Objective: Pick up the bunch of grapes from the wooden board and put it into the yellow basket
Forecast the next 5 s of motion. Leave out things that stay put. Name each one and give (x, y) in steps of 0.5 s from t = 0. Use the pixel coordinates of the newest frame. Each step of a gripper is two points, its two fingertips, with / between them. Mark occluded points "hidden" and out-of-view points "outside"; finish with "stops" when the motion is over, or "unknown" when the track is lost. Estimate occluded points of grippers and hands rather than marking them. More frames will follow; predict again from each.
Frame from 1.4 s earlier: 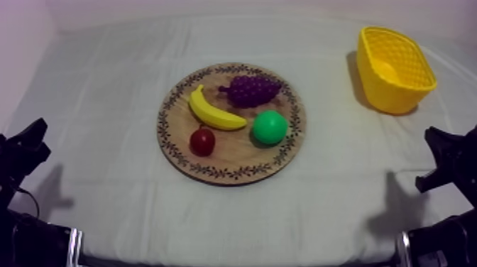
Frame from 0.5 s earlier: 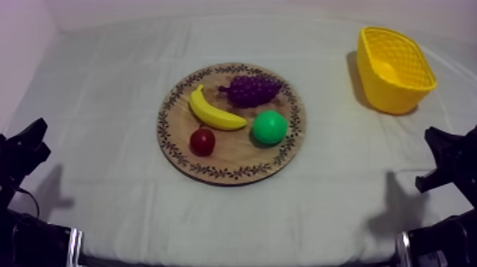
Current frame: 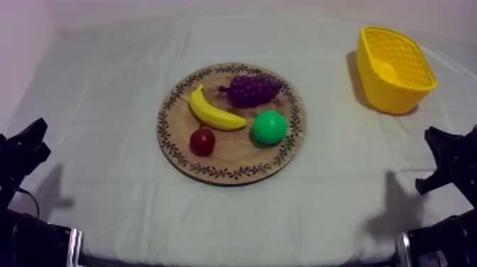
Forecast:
robot's right gripper: (432, 138)/(433, 138) (432, 138)/(433, 138) (432, 133)/(432, 133) (430, 106)/(431, 106) (410, 62)/(410, 62) (365, 31)/(365, 30) (325, 7)/(325, 6) (294, 18)/(294, 17) (278, 35)/(279, 34) (266, 43)/(266, 42) (261, 54)/(266, 35)

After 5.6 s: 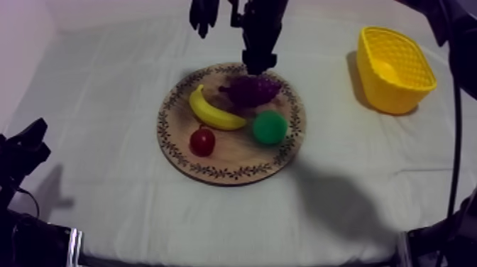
purple bunch of grapes: (252, 91) (252, 91) (252, 91) (254, 83) (259, 51) (294, 10) (345, 6) (397, 2) (408, 18) (407, 45) (401, 66)
robot's right gripper: (254, 69)/(265, 32) (251, 89)/(260, 55) (248, 99)/(255, 68) (250, 103)/(255, 79) (250, 70)/(258, 45) (278, 14)/outside outside outside (396, 12)/(421, 9) (395, 42)/(420, 38) (385, 56)/(416, 50)

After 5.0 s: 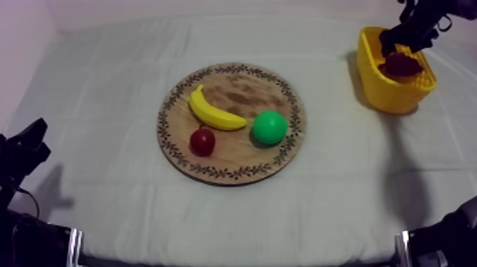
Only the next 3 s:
purple bunch of grapes: (401, 66) (385, 68) stops
robot's right gripper: (385, 56)/(416, 50) (405, 45)/(434, 42) (423, 54)/(445, 52) (430, 84)/(450, 81) (436, 120)/(450, 117) (440, 140)/(441, 139) (442, 138)/(443, 137)

